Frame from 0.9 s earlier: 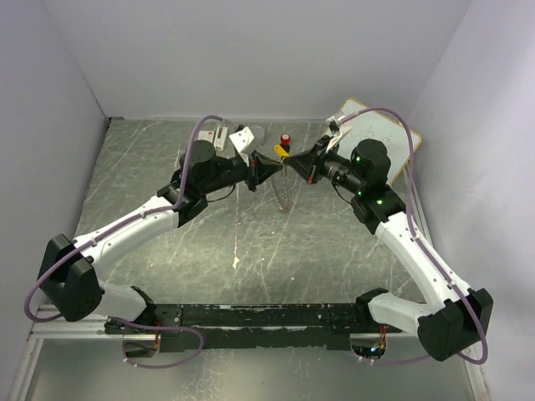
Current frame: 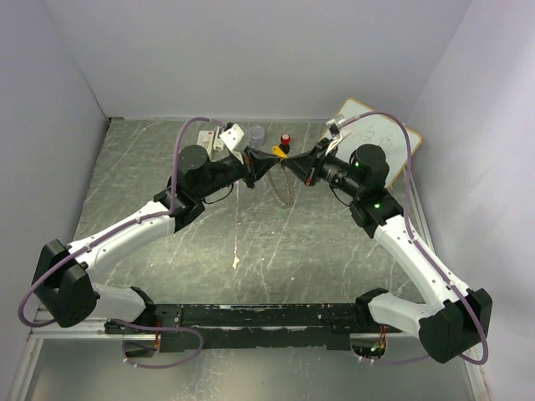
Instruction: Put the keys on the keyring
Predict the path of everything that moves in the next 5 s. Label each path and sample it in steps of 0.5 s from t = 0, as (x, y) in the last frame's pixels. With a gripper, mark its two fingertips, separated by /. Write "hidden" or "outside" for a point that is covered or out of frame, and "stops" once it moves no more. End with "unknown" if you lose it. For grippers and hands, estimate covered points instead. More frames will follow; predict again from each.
large metal keyring: (280, 184) (277, 178) (282, 167) (287, 155) (286, 154) (284, 151) (285, 150) (286, 151) (285, 150) (275, 127) (262, 108)
key with yellow tag: (279, 152) (278, 147) (283, 133) (289, 117) (290, 115) (289, 112) (289, 113) (291, 115) (294, 116) (283, 108) (270, 107)
key with green tag: (283, 214) (279, 207) (282, 199) (270, 197) (273, 197) hidden hidden hidden hidden hidden hidden
robot's left gripper: (277, 156)/(277, 156) (275, 154)/(275, 154) (241, 140)/(259, 157) (234, 142)/(253, 158) (259, 156)/(276, 176) (268, 156)/(283, 178) (286, 164)/(303, 188) (294, 168)/(319, 190) (278, 155)/(305, 169) (286, 161)/(286, 161) (259, 94)/(259, 94)
robot's right gripper: (284, 159)/(285, 159) (282, 154)/(283, 154) (288, 134)/(289, 133) (294, 124)/(295, 123) (294, 123)/(295, 122) (293, 119)/(294, 119) (291, 121)/(292, 121) (295, 120)/(296, 120) (296, 125)/(297, 125) (300, 125)/(301, 125) (322, 123)/(348, 127)

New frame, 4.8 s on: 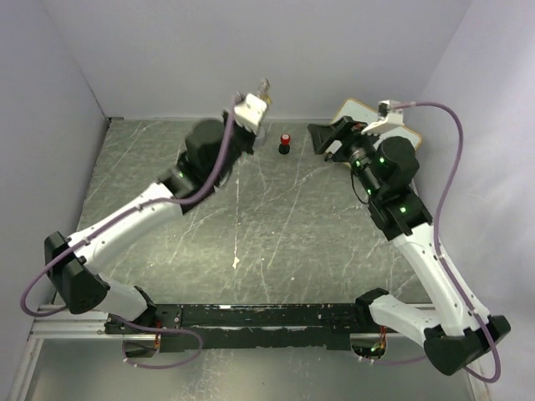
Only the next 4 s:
large metal keyring: (262, 99) (262, 129) (262, 160) (273, 193) (271, 209) (267, 202) stops
key with yellow tag: (267, 97) (276, 127) (285, 157) (293, 190) (289, 203) (283, 196) (278, 193) (273, 194) (269, 195)
key with green tag: hidden hidden (263, 189) (263, 219) (256, 233) (252, 227) (252, 226) (252, 230) (253, 232)
robot's left gripper: (259, 118)/(259, 118) (269, 116)/(269, 116) (267, 162)/(267, 162) (274, 197)/(274, 197) (270, 211)/(270, 212) (265, 200)/(265, 200) (251, 187)/(257, 190) (207, 159)/(231, 164) (193, 157)/(220, 158)
robot's right gripper: (311, 124)/(335, 127) (328, 129)/(356, 134) (327, 133)/(356, 138) (318, 141)/(346, 144) (318, 143)/(346, 147) (317, 145)/(344, 148) (314, 147)/(341, 150) (310, 148)/(337, 151) (323, 161)/(353, 170)

